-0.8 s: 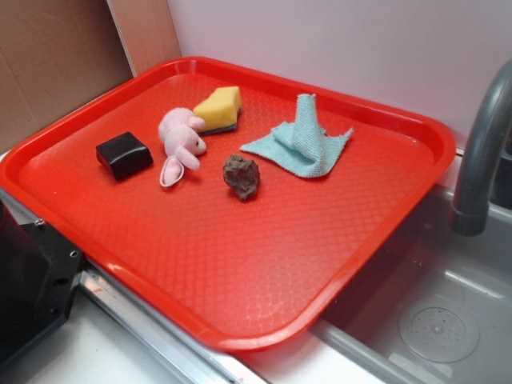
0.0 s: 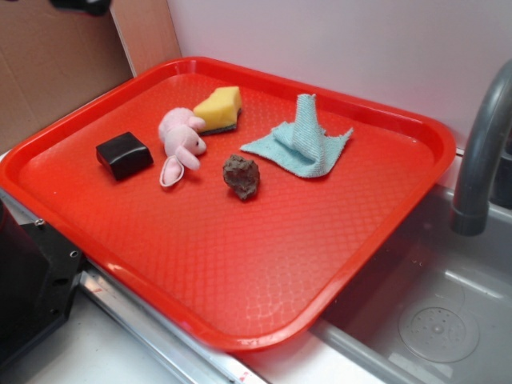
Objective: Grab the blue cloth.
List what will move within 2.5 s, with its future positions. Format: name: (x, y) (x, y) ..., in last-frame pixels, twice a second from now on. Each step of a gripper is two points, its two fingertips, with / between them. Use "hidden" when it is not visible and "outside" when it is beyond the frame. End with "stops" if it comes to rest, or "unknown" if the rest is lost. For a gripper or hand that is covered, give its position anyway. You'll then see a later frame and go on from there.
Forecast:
light blue cloth: (299, 142) (299, 142) (299, 142) (296, 144) (291, 148) (286, 151)
robot's right gripper: (27, 2)/(93, 14) (131, 46)/(215, 39) (235, 98)/(304, 84) (271, 144)/(332, 140) (297, 154)/(339, 151) (297, 156)/(319, 155)

